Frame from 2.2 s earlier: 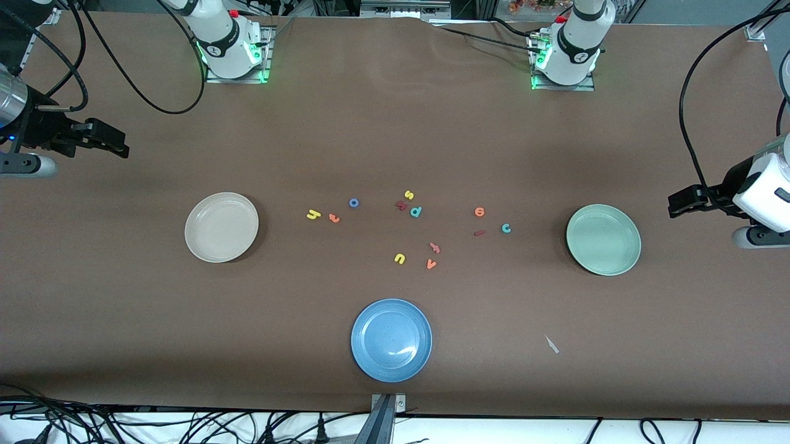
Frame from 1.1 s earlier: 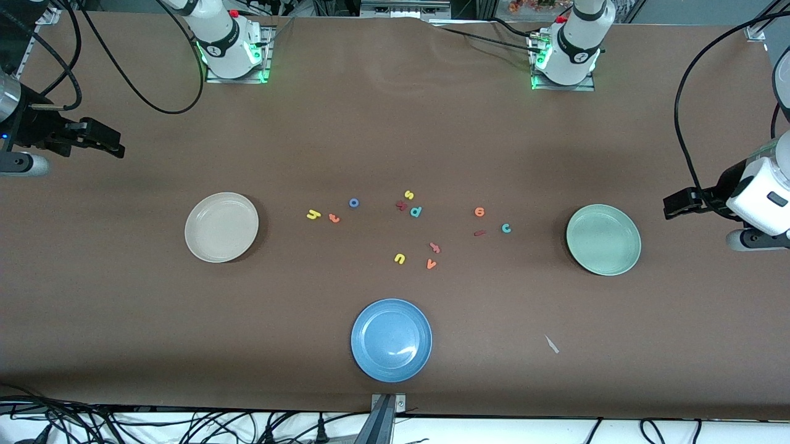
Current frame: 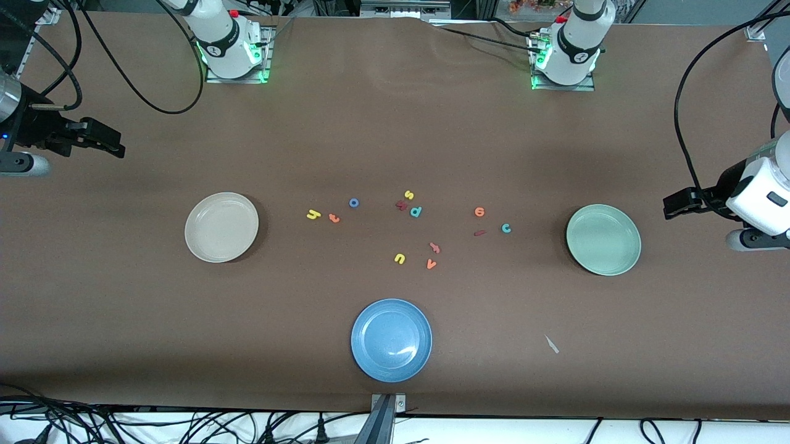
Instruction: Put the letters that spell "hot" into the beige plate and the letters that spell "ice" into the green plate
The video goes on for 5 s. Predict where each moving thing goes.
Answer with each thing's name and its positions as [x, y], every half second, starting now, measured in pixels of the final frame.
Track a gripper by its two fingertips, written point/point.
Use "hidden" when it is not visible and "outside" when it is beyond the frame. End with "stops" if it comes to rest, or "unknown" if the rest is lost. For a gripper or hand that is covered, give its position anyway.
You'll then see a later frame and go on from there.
robot's left gripper: [667, 213]/[718, 211] [665, 215]/[716, 212] [665, 217]/[716, 217] [663, 217]/[715, 218] [659, 219]/[709, 220] [657, 219]/[706, 220] [657, 219]/[706, 220] [657, 220]/[707, 221] [668, 220]/[719, 221] [656, 224]/[705, 225] [657, 224]/[706, 225]
robot's right gripper: [73, 152]/[121, 153] [73, 152]/[121, 153] [73, 152]/[121, 153] [73, 152]/[121, 153] [73, 152]/[121, 153] [67, 152]/[116, 153] [71, 155]/[120, 156] [77, 162]/[126, 162] [69, 165]/[119, 166] [87, 165]/[137, 164] [89, 165]/[139, 164]

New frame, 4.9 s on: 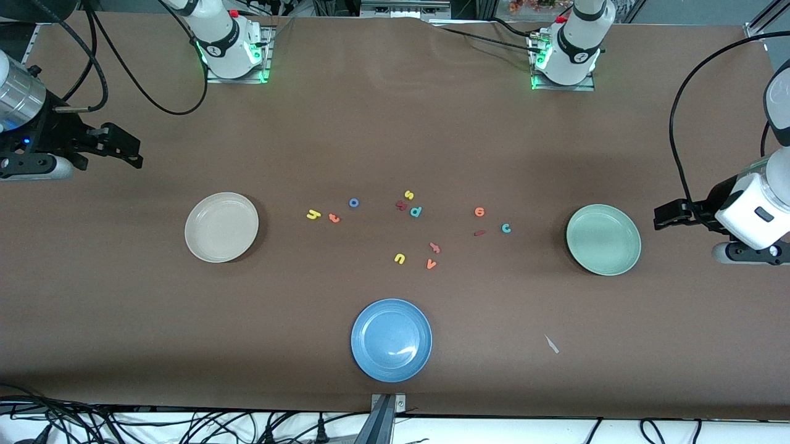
robot's left gripper: [657, 224]/[706, 225] [654, 224]/[702, 225] [655, 224]/[703, 225] [657, 224]/[705, 225] [655, 224]/[703, 225] [640, 226]/[687, 228] [602, 228]/[644, 227] [555, 233]/[592, 223] [517, 238]/[549, 225] [494, 233]/[520, 219] [476, 223]/[498, 212]

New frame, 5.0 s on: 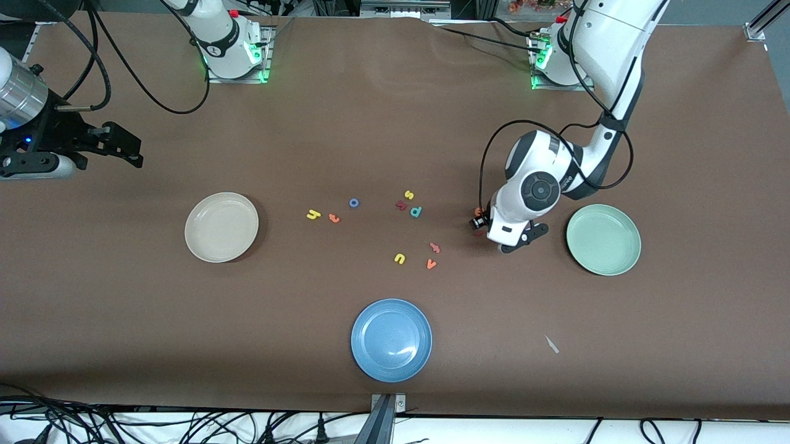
robot's left gripper: [476, 223]/[498, 212] [475, 214]/[492, 206] [471, 216]/[486, 208] [472, 214]/[480, 210] [474, 215]/[482, 211] [522, 221]/[531, 217] [582, 226]/[592, 223] [610, 232]/[620, 232] [610, 247]/[624, 248] [609, 254]/[643, 257] [556, 249]/[591, 246]
robot's right gripper: [88, 165]/[139, 163] [88, 165]/[139, 163] [87, 165]/[138, 163] [85, 165]/[136, 164] [83, 165]/[134, 164] [80, 166]/[131, 166] [88, 166]/[139, 165] [127, 177]/[174, 173] [176, 201]/[218, 196] [221, 208]/[259, 203] [258, 206]/[293, 204]

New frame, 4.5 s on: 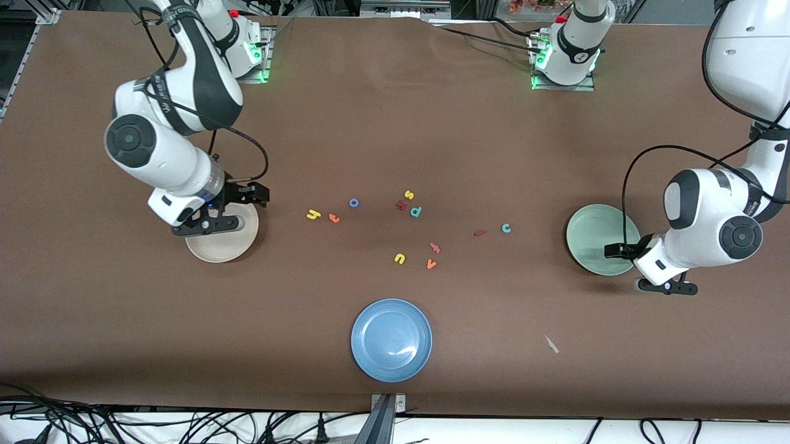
yellow letter h: [314, 215] [314, 215] [314, 215] [314, 215] [314, 215] [314, 215] hidden hidden hidden hidden [216, 238]
robot's left gripper: [608, 254]/[641, 257] [551, 248]/[586, 244] [498, 244]/[527, 236] [494, 238]/[518, 231] [492, 232]/[510, 227] [497, 231]/[503, 229] [532, 232]/[540, 230] [605, 232]/[613, 231] [601, 236]/[610, 237] [585, 242]/[617, 243] [520, 235]/[554, 228]
robot's right gripper: [224, 208]/[262, 203] [260, 207]/[295, 205] [287, 216]/[320, 216] [290, 218]/[322, 217] [293, 215]/[324, 214] [295, 216]/[324, 214] [304, 217]/[320, 216] [304, 218]/[319, 217] [268, 222]/[283, 220] [202, 230]/[218, 226] [215, 224]/[246, 219]

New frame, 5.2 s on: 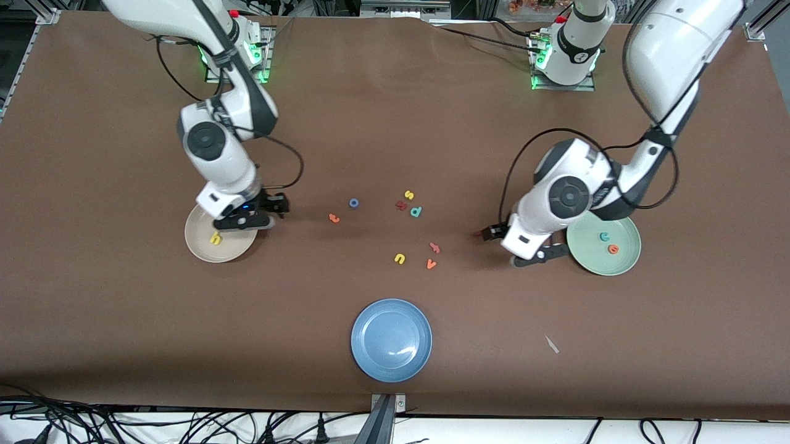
orange letter t: [334, 218] hidden hidden [334, 218] hidden hidden hidden hidden [225, 231] stops
robot's left gripper: [489, 235]/[521, 227] [470, 240]/[494, 224] [467, 236]/[483, 218] [472, 237]/[481, 224] [474, 240]/[482, 226] [476, 236]/[477, 234] [485, 244]/[487, 242] [553, 243]/[555, 242] [599, 235]/[601, 235] [591, 239]/[610, 236] [600, 243]/[640, 237]
robot's right gripper: [251, 218]/[281, 216] [313, 210]/[341, 212] [322, 214]/[350, 217] [320, 219]/[347, 222] [329, 222]/[342, 223] [330, 222]/[341, 223] [279, 228]/[291, 228] [221, 231]/[233, 229] [206, 228]/[230, 224] [249, 217]/[276, 217] [324, 194]/[351, 198]

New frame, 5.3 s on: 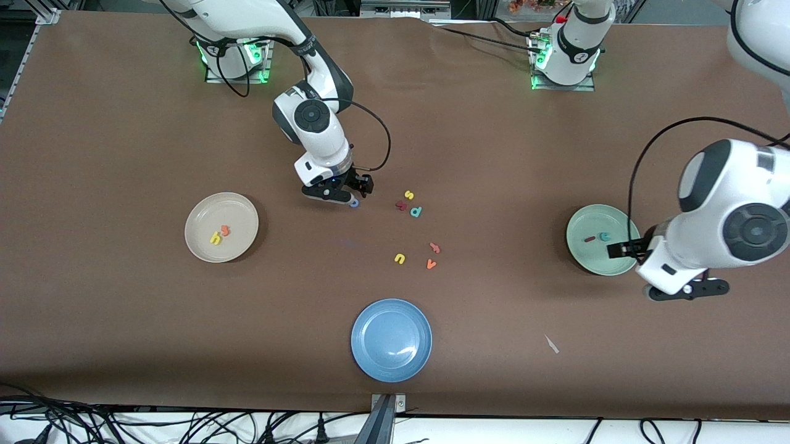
blue letter o: [354, 202] hidden hidden hidden hidden hidden hidden hidden hidden [241, 216] [241, 216]
robot's left gripper: [615, 250]/[658, 245] [656, 242]/[705, 248] [654, 238]/[702, 242] [654, 242]/[703, 246] [670, 236]/[718, 237] [663, 236]/[710, 237] [659, 236]/[705, 238] [664, 238]/[710, 238] [663, 238]/[708, 238] stops
robot's right gripper: [338, 190]/[364, 195] [344, 194]/[369, 198] [345, 199]/[363, 201] [340, 203]/[357, 205] [342, 204]/[356, 206] [346, 205]/[355, 205] [299, 212]/[309, 212] [231, 215]/[242, 213] [216, 214]/[240, 210] [196, 216]/[235, 212] [164, 189]/[208, 185]

